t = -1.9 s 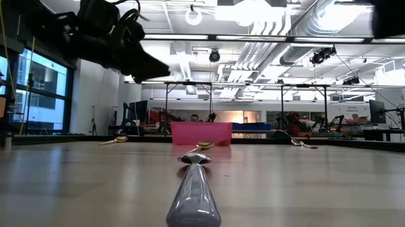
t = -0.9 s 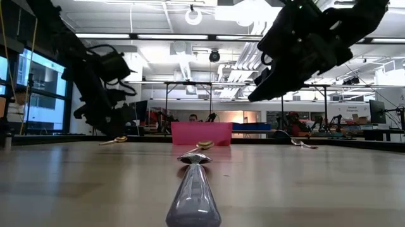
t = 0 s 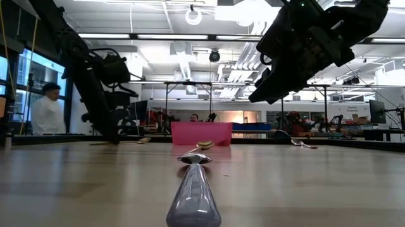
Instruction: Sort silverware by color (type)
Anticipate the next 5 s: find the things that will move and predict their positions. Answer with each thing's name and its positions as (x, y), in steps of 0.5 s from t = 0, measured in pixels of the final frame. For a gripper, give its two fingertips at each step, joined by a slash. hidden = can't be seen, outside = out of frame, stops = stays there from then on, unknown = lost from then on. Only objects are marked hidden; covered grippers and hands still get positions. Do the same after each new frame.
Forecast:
gold spoon: (123, 142) (114, 143) (128, 119) (160, 119) (191, 120) hidden hidden hidden hidden hidden hidden
robot's left gripper: (111, 149)/(111, 149) (105, 145)/(106, 145) (135, 120)/(135, 120) (177, 97)/(177, 97) (196, 117)/(196, 117) (193, 129)/(194, 129) (195, 109)/(195, 109) (177, 83)/(177, 83) (158, 80)/(158, 80) (152, 85)/(152, 85) (151, 86)/(151, 86)
robot's right gripper: (251, 100)/(251, 100) (249, 97)/(249, 97) (239, 93)/(239, 93) (237, 90)/(237, 90) (238, 91)/(238, 91) (238, 91)/(238, 91) (235, 95)/(235, 95) (238, 105)/(239, 106) (273, 134)/(283, 134) (299, 137)/(311, 136) (300, 145)/(305, 145)

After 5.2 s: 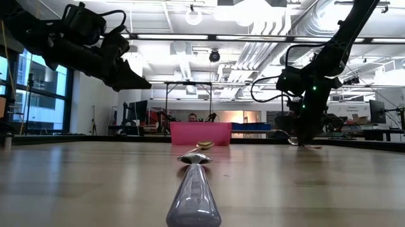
red-handled silver fork: (304, 145) (311, 130) (341, 94) hidden hidden hidden hidden hidden hidden hidden hidden
purple-handled silver utensil: (194, 193) (194, 193) (194, 193) (194, 193) (194, 193) (194, 193) (194, 193) (194, 193) (194, 193) (196, 192) (193, 181)
robot's left gripper: (151, 87)/(151, 87) (151, 87)/(151, 87) (150, 86)/(150, 86) (150, 86)/(150, 86) (150, 87)/(150, 87) (147, 82)/(147, 82) (135, 84)/(135, 84) (144, 101)/(144, 101) (178, 107)/(165, 106) (203, 160)/(172, 167) (175, 185)/(158, 190)
robot's right gripper: (300, 147)/(302, 146) (303, 139)/(303, 139) (325, 101)/(325, 101) outside outside outside (351, 82)/(351, 87) (225, 97)/(225, 98) (222, 91)/(222, 91) (224, 94)/(224, 94) (224, 95)/(224, 95)

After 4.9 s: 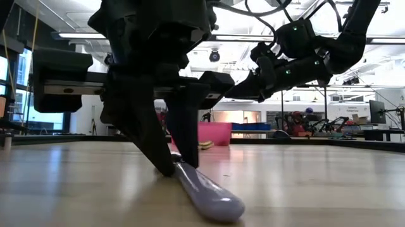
purple-handled silver utensil: (204, 189) (150, 152) (89, 108) (14, 53) (13, 71) hidden hidden hidden hidden hidden hidden
robot's left gripper: (185, 182)/(164, 188) (132, 179)/(130, 179) (67, 96)/(67, 96) outside outside outside outside outside (90, 73)/(89, 73) (130, 98)/(130, 98) (133, 104)/(133, 104)
robot's right gripper: (224, 95)/(224, 95) (224, 95)/(224, 95) (224, 97)/(224, 97) (225, 98)/(225, 98) (225, 99)/(225, 99) (225, 100)/(225, 100) (226, 101)/(226, 101) (226, 102)/(226, 102) (225, 100)/(226, 103) (207, 128)/(214, 133) (200, 145)/(206, 150)

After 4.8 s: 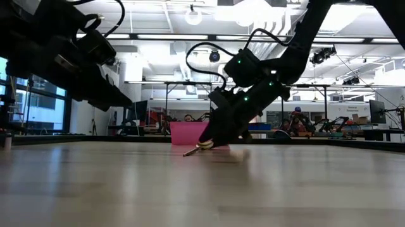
gold spoon: (200, 148) (199, 149) (175, 127) (163, 111) (169, 101) (187, 82) (201, 98) (205, 117) hidden hidden hidden
robot's left gripper: (130, 104)/(130, 104) (138, 105)/(138, 105) (150, 107)/(150, 104) (174, 110)/(177, 110) (180, 113)/(180, 113) (194, 89)/(194, 89) (205, 114)/(205, 114) (206, 124)/(206, 124) (203, 121)/(205, 121) (210, 95)/(210, 95) (193, 63)/(193, 63)
robot's right gripper: (201, 143)/(208, 148) (203, 148)/(203, 148) (187, 115)/(187, 116) (180, 91)/(180, 91) (183, 90)/(183, 90) (231, 75)/(235, 76) (259, 78)/(259, 78) (264, 97)/(264, 97) (247, 91)/(247, 91) (239, 76)/(239, 76) (249, 72)/(249, 72)

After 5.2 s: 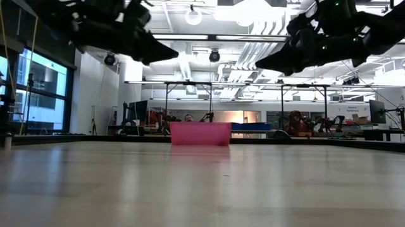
robot's left gripper: (180, 56)/(180, 56) (153, 47)/(153, 47) (134, 45)/(134, 45) (121, 51)/(121, 51) (107, 46)/(107, 46) (104, 52)/(104, 52) (104, 53)/(104, 53) (105, 53)/(105, 53) (107, 58)/(107, 58) stops
robot's right gripper: (254, 66)/(254, 66) (267, 65)/(267, 65) (281, 71)/(281, 71) (296, 60)/(296, 60) (307, 55)/(307, 55) (310, 54)/(310, 54) (307, 58)/(307, 58) (306, 68)/(306, 68) (307, 71)/(307, 71) stops

